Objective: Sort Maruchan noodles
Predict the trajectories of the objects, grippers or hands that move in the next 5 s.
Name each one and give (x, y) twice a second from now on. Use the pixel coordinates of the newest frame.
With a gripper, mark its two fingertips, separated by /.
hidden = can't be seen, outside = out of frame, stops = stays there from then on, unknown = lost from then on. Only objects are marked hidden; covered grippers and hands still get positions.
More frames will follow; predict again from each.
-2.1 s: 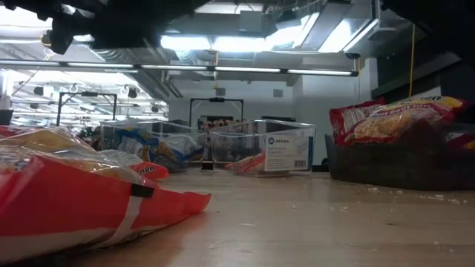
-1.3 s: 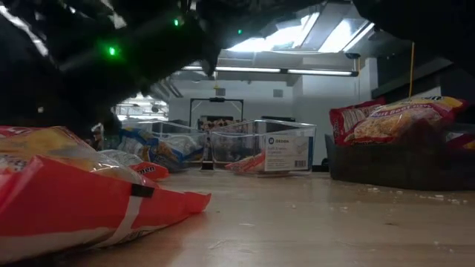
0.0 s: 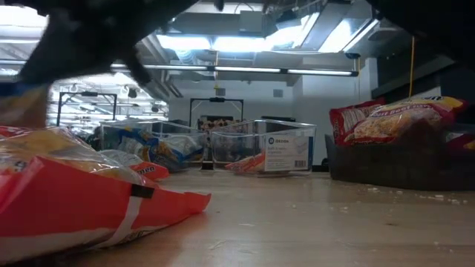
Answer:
blue noodle packet: (13, 109) (105, 146) (125, 157) (128, 159) (135, 156) (142, 151) (142, 115) (141, 94) (155, 108) (146, 102) (143, 105)
robot's left gripper: (115, 27)/(117, 12) (116, 26)/(119, 11) (116, 28)/(118, 14) (115, 33)/(117, 19) (114, 33)/(117, 20) (115, 33)/(117, 20) (114, 34)/(117, 22) (114, 35)/(117, 23) stops
robot's right gripper: (27, 82)/(27, 82) (106, 37)/(106, 37) (148, 85)/(154, 92) (151, 164)/(162, 166) (169, 171)/(173, 173) (179, 154)/(179, 154) (163, 82)/(163, 82) (162, 64)/(162, 64) (162, 94)/(162, 94) (154, 78)/(154, 78) (153, 76)/(153, 76)

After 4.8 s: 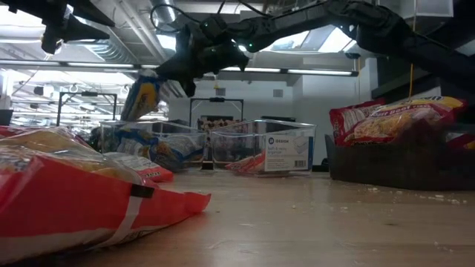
blue noodle packet: (141, 99) (147, 115) (153, 131) (158, 140) (160, 144) stops
red and white ramen packet: (129, 169) (129, 169) (129, 169) (129, 169) (129, 169) (129, 169) (129, 169) (129, 169) (132, 166) (152, 152) (191, 125)
robot's right gripper: (153, 71)/(153, 71) (152, 79)/(152, 79) (165, 108)/(166, 110) (173, 108)/(177, 112) (161, 131)/(166, 133) (170, 63)/(173, 68) (163, 109)/(167, 115) (143, 182)/(159, 178) (150, 185)/(156, 183) (160, 136)/(160, 137) (206, 73)/(206, 73)

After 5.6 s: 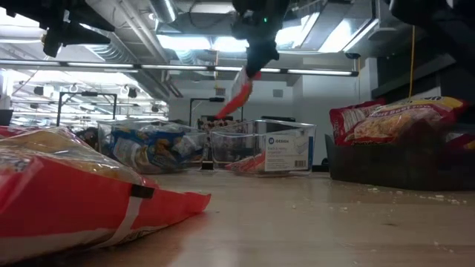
red and white ramen packet: (237, 93) (235, 127) (239, 147) (245, 154) stops
red ramen packet: (70, 194) (70, 194) (70, 194) (70, 194) (70, 194) (70, 194) (70, 195) (68, 192) (86, 169) (130, 131) (202, 75)
robot's right gripper: (248, 78)/(248, 78) (244, 115)/(244, 115) (247, 141)/(247, 141) (261, 128)/(265, 129) (227, 56)/(226, 72) (196, 44)/(187, 72) (139, 93)/(138, 131) (147, 228)/(155, 209) (159, 215)/(160, 214) (177, 111)/(177, 111) (216, 45)/(216, 45)

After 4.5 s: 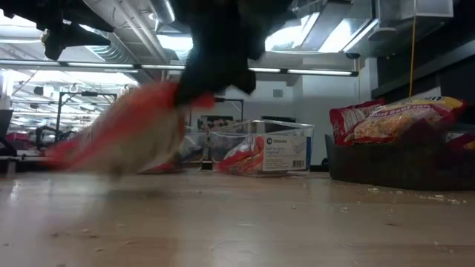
red ramen packet: (130, 131) (202, 75) (247, 96) (250, 126) (243, 139) (239, 139) (239, 139) (239, 144) stops
robot's left gripper: (111, 43)/(114, 32) (111, 43)/(114, 32) (110, 46)/(114, 35) (108, 49)/(112, 40) (107, 52)/(111, 43) (106, 53)/(110, 45) stops
robot's right gripper: (177, 111)/(177, 111) (216, 45)/(216, 45) (248, 82)/(248, 82) (250, 106)/(250, 106) (236, 133)/(237, 133) (223, 125)/(237, 128) (233, 115)/(245, 117) (239, 136)/(248, 136) (214, 56)/(216, 67) (126, 28)/(116, 45) outside/(7, 49)

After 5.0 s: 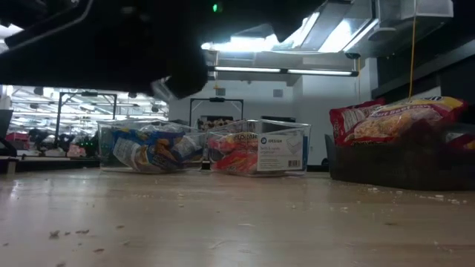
orange chicken noodle packet: hidden hidden hidden hidden hidden hidden (59, 68) (123, 41) (220, 69) (263, 102) (269, 137)
robot's right gripper: outside/(7, 49) outside outside outside outside outside/(6, 171) (72, 62)/(72, 63) (153, 8)/(153, 8) (260, 45)/(260, 45) (272, 101)/(272, 101) (281, 137)/(281, 138)

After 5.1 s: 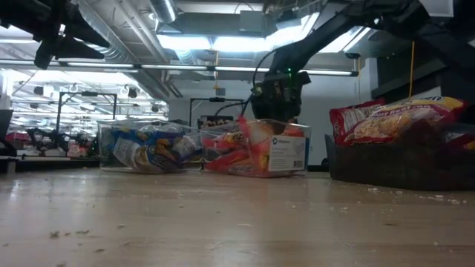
robot's left gripper: (105, 56)/(110, 47) (105, 56)/(110, 47) (109, 38)/(114, 28) (107, 25)/(108, 12) (103, 7)/outside (100, 21)/(103, 11) (102, 7)/outside (100, 3)/outside (86, 8)/outside (102, 21)/(99, 8) (109, 57)/(106, 43)
robot's right gripper: (278, 136)/(279, 139) (254, 107)/(258, 115) outside/(282, 7) outside (388, 21)/(374, 39) outside outside outside outside outside outside

